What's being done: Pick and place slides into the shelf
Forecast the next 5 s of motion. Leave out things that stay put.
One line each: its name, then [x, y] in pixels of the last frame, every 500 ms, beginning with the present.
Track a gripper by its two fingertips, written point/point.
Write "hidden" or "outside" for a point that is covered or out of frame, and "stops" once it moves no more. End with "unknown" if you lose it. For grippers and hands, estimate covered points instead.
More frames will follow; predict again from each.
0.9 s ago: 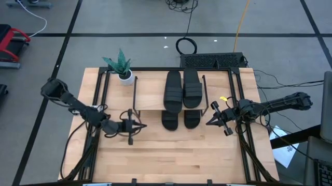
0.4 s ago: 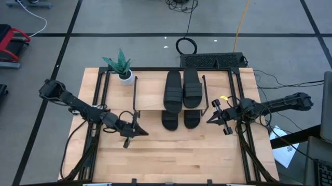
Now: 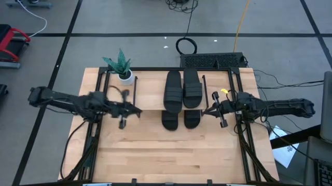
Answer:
robot's left gripper: [143, 112]/[143, 112] [129, 107]/[129, 107] [126, 110]/[126, 110] stops
robot's right gripper: [203, 113]/[203, 113] [214, 111]/[214, 111] [213, 113]/[213, 113] stops

